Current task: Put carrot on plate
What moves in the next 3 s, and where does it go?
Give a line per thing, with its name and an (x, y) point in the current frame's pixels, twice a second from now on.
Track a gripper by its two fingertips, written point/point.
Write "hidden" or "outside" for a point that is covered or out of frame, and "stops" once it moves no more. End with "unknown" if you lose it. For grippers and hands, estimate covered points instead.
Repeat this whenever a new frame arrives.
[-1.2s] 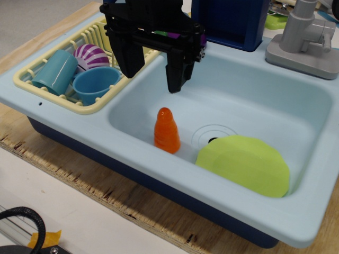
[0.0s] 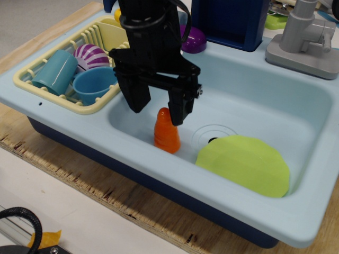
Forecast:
orange toy carrot: (167, 132) (167, 132) (165, 130) (176, 115) (202, 102) (237, 113) (253, 133)
black robot gripper: (140, 109)/(177, 123) (139, 125)/(173, 139) (144, 128)/(169, 138) (158, 114)/(180, 121) (183, 102)/(207, 110) (216, 113)/(242, 122) (231, 132)/(260, 142)

